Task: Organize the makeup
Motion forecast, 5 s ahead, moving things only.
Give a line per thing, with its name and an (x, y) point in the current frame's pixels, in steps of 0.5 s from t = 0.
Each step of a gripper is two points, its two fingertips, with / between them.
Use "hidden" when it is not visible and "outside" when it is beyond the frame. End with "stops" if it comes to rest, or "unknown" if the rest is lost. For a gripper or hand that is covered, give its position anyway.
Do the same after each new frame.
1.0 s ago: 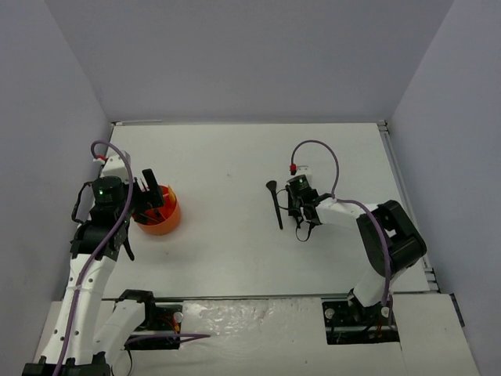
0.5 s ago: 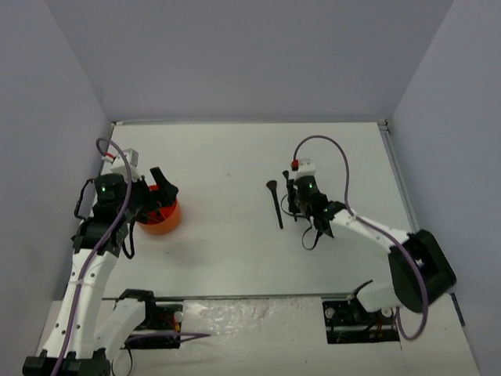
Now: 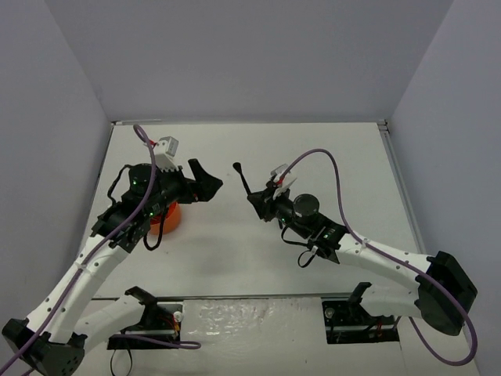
small black makeup brush: (248, 190) (240, 194) (240, 193) hidden hidden hidden hidden (150, 197) (150, 197) hidden (150, 197)
large black powder brush: (276, 203) (276, 203) (276, 203) (276, 203) (276, 203) (276, 203) (276, 203) (276, 203) (276, 203) (270, 206) (247, 192)
robot's left gripper: (197, 182)/(222, 182) (223, 184)/(246, 185) (239, 184)/(242, 184) (218, 181)/(222, 181) (144, 168)/(148, 166) (142, 182)/(145, 180) (125, 188)/(155, 175) (123, 189)/(156, 180) (139, 205)/(171, 201) (149, 205)/(179, 202) (185, 198)/(212, 198)
robot's right gripper: (249, 196)/(251, 195) (238, 199)/(240, 197) (237, 198)/(240, 195) (234, 205)/(257, 186) (260, 199)/(287, 186) (267, 199)/(294, 188) (267, 203)/(294, 194) (266, 205)/(292, 200) (269, 212)/(286, 209) (271, 208)/(274, 207) (240, 198)/(243, 196)

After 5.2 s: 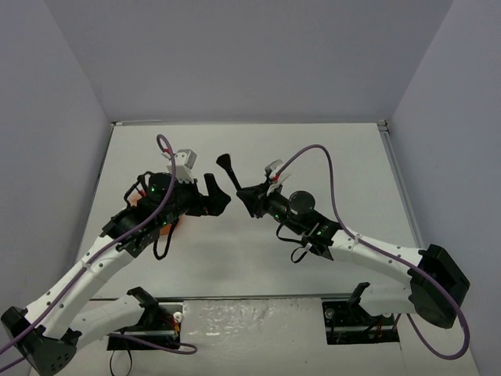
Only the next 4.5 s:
large black powder brush: (236, 183) (237, 184) (239, 185) (200, 180) (170, 176) hidden (149, 186) (146, 196) stops
robot's left gripper: (202, 194)/(229, 196) (221, 177)/(244, 177) (239, 178)/(242, 178) (225, 178)/(229, 177) (142, 172)/(146, 171) (130, 176)/(134, 174) (128, 182)/(141, 175) (95, 196)/(127, 178) (76, 239)/(115, 224) (82, 257)/(121, 246)
robot's right gripper: (238, 192)/(241, 190) (238, 195)/(241, 192) (238, 193)/(241, 191) (234, 200)/(257, 182) (274, 189)/(303, 177) (276, 194)/(304, 182) (277, 195)/(304, 183) (287, 193)/(317, 183) (315, 184)/(349, 182) (340, 185)/(374, 188)

